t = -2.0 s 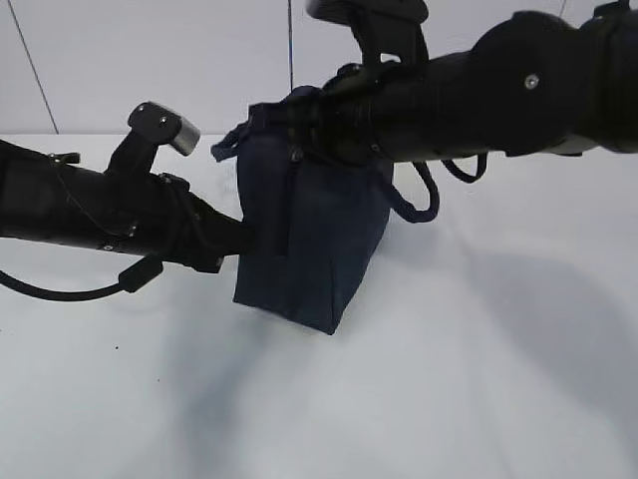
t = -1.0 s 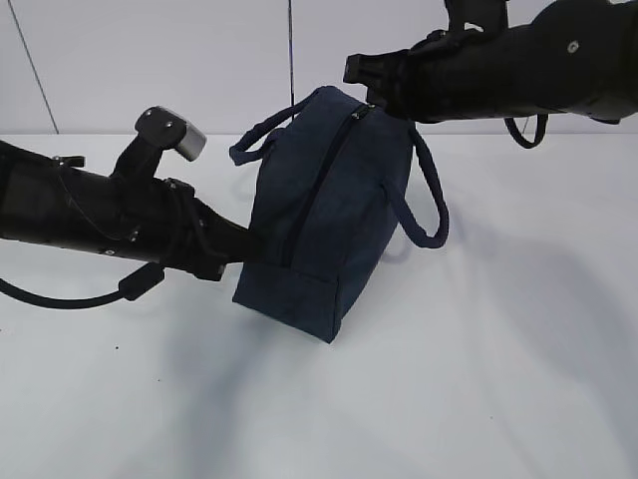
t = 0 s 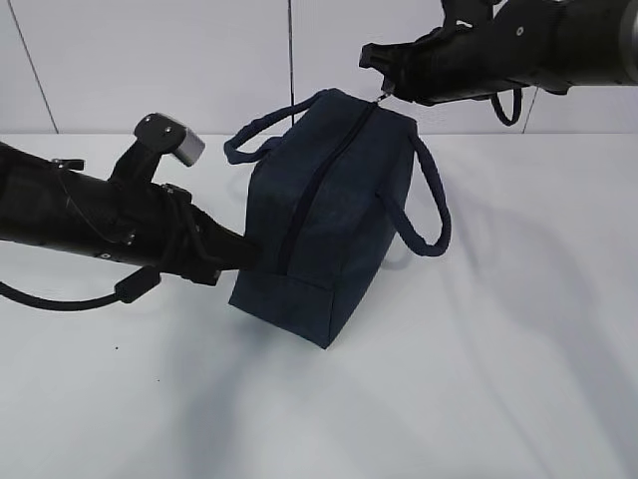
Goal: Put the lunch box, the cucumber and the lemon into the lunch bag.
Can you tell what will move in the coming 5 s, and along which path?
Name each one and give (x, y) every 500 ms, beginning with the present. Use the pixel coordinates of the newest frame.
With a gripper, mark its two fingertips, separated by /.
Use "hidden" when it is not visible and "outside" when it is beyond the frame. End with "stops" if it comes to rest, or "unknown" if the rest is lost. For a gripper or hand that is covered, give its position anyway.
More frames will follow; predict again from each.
navy blue lunch bag: (326, 214) (328, 214) (326, 214) (325, 214) (325, 214) (324, 214) (321, 215) (315, 219) (304, 215) (294, 210) (287, 214)
robot's left gripper: (258, 257)/(258, 257) (246, 231)/(267, 241) (241, 103)/(265, 110) (257, 85)/(279, 90) (272, 88)/(295, 87) (285, 110)/(307, 106) (288, 124)/(311, 120) (305, 148)/(307, 148) (298, 151)/(299, 151) (293, 152)/(294, 152) (296, 131)/(296, 131)
robot's right gripper: (390, 85)/(391, 85) (392, 86)/(394, 86) (391, 91)/(393, 91) (390, 92)/(392, 92) (390, 92)/(392, 92) (389, 98)/(390, 99) (387, 106)/(389, 106) (388, 102)/(389, 102) (387, 99)/(389, 100) (387, 94)/(388, 94) (382, 108)/(383, 108)

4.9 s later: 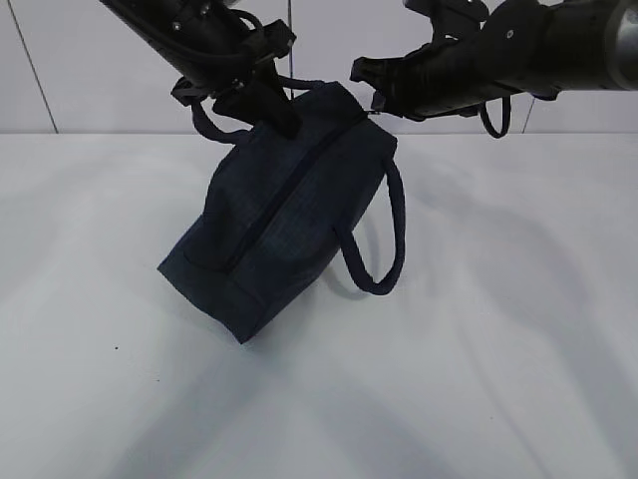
navy blue lunch bag: (284, 211) (299, 233) (291, 247) (284, 256) (281, 257) (283, 255) (284, 256) (285, 259) (282, 258) stops
robot's left gripper: (295, 131)/(295, 131) (314, 140)/(314, 140) (306, 157)/(307, 157) (299, 182)/(300, 182) (284, 188)/(296, 186) (275, 184)/(304, 178) (293, 137)/(321, 128) (304, 169)/(325, 163) (304, 163)/(304, 163) stops
robot's right gripper: (382, 105)/(383, 105) (376, 130)/(377, 130) (373, 158)/(374, 159) (367, 180)/(368, 180) (358, 167)/(359, 167) (354, 174)/(356, 174) (354, 175)/(355, 175) (351, 166)/(352, 166) (352, 163)/(353, 164) (349, 188)/(350, 188) (348, 192)/(349, 192)

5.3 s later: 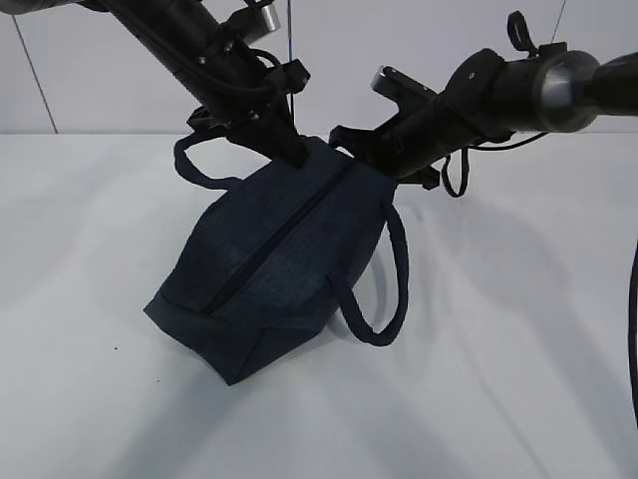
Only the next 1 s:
navy blue lunch bag: (276, 258) (246, 251) (230, 254)
robot's left gripper: (302, 164)/(303, 164) (260, 160)/(260, 160) (234, 171)/(240, 170)
robot's right gripper: (342, 184)/(347, 186) (340, 138)/(360, 142) (384, 146)/(405, 142)

